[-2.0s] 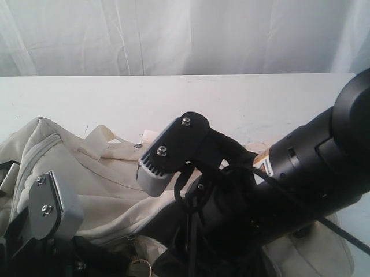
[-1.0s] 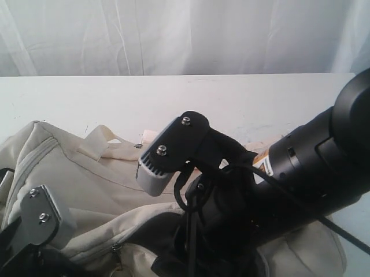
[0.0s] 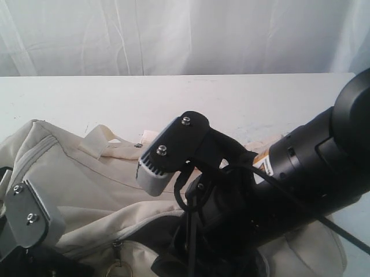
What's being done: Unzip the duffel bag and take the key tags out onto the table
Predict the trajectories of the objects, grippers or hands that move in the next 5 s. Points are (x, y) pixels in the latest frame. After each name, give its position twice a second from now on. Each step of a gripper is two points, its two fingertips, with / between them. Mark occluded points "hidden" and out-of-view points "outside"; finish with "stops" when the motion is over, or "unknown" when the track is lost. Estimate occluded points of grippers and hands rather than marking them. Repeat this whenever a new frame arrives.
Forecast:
beige duffel bag: (166, 208) (167, 208) (167, 208) (167, 207) (168, 207) (168, 207) (171, 206) (174, 205) (175, 204) stops
robot's left gripper: (92, 276)/outside (98, 263)/outside (111, 251)/(135, 263) (126, 258)/(137, 262) (133, 253)/(138, 255) (113, 241)/(116, 242) (105, 234)/(108, 234) (95, 231)/(98, 232) (30, 218)/(33, 218) outside outside
robot's right gripper: (157, 276)/(174, 238) (157, 276)/(174, 238) (156, 274)/(173, 237) (141, 267)/(161, 232) outside/(162, 242) (152, 266)/(171, 228) (145, 259)/(155, 244) (172, 236)/(173, 235) (190, 225)/(190, 223) (186, 219)/(187, 218) (96, 205)/(127, 159)

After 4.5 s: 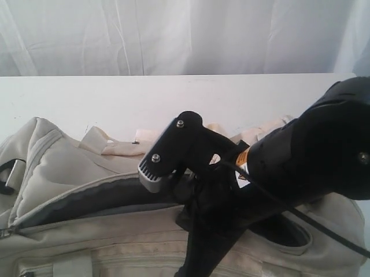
robot's left gripper: outside outside outside outside outside outside outside outside (6, 125)/(10, 126) (4, 146)/(7, 147) (3, 168)/(6, 170)
robot's right gripper: (186, 219)/(187, 218) (96, 205)/(127, 159) (29, 258)/(46, 199) (11, 228)/(13, 224) (8, 223)/(9, 219) (4, 224)/(5, 220) (6, 221)/(7, 217) outside/(11, 169) outside/(10, 208) (4, 235)/(21, 196) (25, 209)/(43, 174)

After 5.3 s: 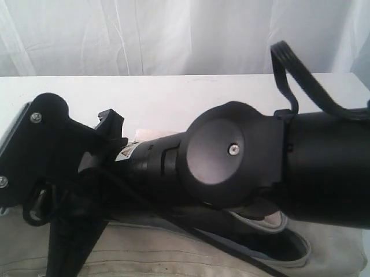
beige duffel bag: (178, 203) (178, 203) (178, 202) (178, 202) (178, 201) (178, 200) (178, 199) (176, 190) (175, 183) (176, 190) (177, 199)
robot's left gripper: (3, 169)/(6, 171) outside outside outside (1, 96)/(7, 97) (23, 100)/(28, 100) (6, 87)/(34, 86) outside/(13, 48) (29, 100)/(43, 101) (29, 103)/(39, 107) outside
robot's right gripper: (32, 206)/(40, 190) (32, 200)/(33, 197) (34, 223)/(35, 220) (28, 219)/(28, 216) (37, 233)/(37, 229) (51, 178)/(52, 175) (71, 159)/(72, 156) (102, 59)/(103, 57) (97, 27)/(98, 26) (97, 50)/(132, 40) (67, 95)/(102, 72)

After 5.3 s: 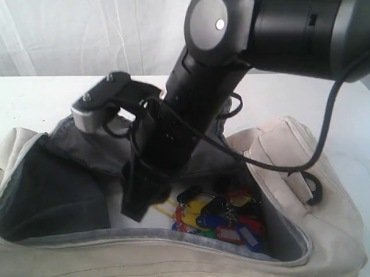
ring of colourful key tags: (215, 216) (212, 219) (208, 222) (209, 222) (209, 222) (216, 224) (198, 186) (212, 119) (271, 64) (353, 68) (364, 90)
robot's right gripper: (124, 206)/(138, 178) outside/(186, 255) (204, 249)/(212, 216) (177, 228)/(190, 192) (181, 242)/(192, 211) (201, 234)/(204, 218) (191, 176)/(196, 158) (219, 67)/(228, 46) (295, 7)/outside outside outside

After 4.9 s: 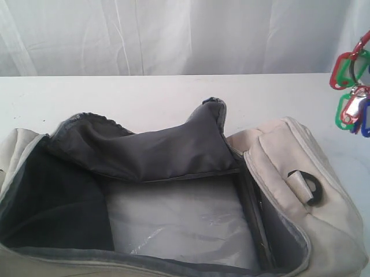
beige duffel bag: (177, 201) (177, 201) (177, 201) (177, 201) (177, 201) (177, 201) (167, 199) (127, 197) (117, 197) stops
ring of colourful key tags: (363, 88) (367, 98) (367, 99) (366, 99) (366, 106) (365, 112) (360, 121) (335, 158) (311, 181) (287, 201) (284, 214)
robot's left gripper: outside outside/(12, 184) (13, 192)/(20, 192) outside outside (1, 186)/(23, 180) outside outside outside outside outside
robot's right gripper: outside outside outside outside outside outside outside (363, 122)/outside (301, 163)/(310, 147) (278, 180)/(286, 166) (303, 165)/(331, 131)

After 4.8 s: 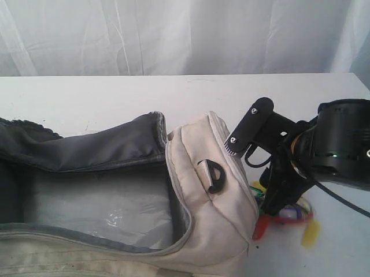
robot's right gripper: (274, 180)/(295, 147) (305, 111)/(354, 83) (367, 119)/outside outside stops

